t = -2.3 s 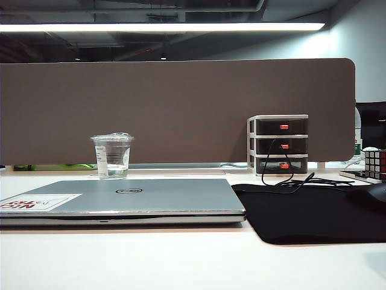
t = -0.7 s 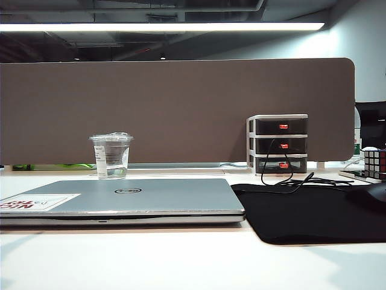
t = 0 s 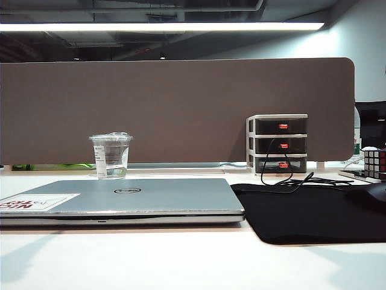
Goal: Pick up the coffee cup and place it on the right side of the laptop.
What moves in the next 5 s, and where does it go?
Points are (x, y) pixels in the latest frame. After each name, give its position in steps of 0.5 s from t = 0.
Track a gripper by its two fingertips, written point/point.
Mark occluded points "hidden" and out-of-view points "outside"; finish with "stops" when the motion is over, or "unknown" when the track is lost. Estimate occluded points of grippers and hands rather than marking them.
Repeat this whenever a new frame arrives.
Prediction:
robot's left gripper: outside outside (39, 62)/(75, 56) (55, 116)/(85, 114) (75, 129)/(100, 130) (76, 142)/(93, 142) (83, 151)/(98, 152) (99, 157)/(114, 159) (103, 155)/(119, 156) (113, 153)/(132, 153) (114, 157)/(135, 157)

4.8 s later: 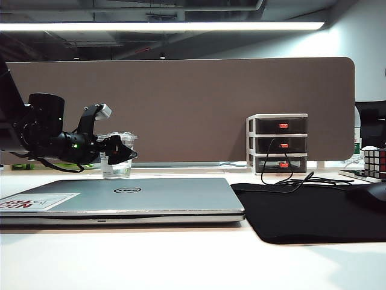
clear plastic lidded cup: (116, 155) (116, 155) (118, 153) (151, 145) (195, 138) (241, 136) (283, 145) (297, 160) (300, 165) stops
robot's left gripper: (115, 155)/(135, 155) (116, 157)/(133, 157) (121, 154)/(133, 155) (152, 142)/(162, 143) (201, 133)/(210, 134) (251, 131)/(261, 130) (303, 152)/(315, 150) (316, 157)/(329, 157) (311, 169)/(332, 172) (308, 167)/(320, 168) (263, 162)/(265, 160)

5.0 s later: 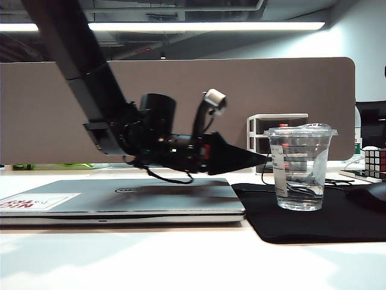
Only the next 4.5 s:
robot's left gripper: (264, 162)/(266, 160) (192, 140)/(191, 136) (133, 133)/(133, 132) (58, 126)/(58, 126) (3, 97)/(4, 97) outside outside outside outside outside

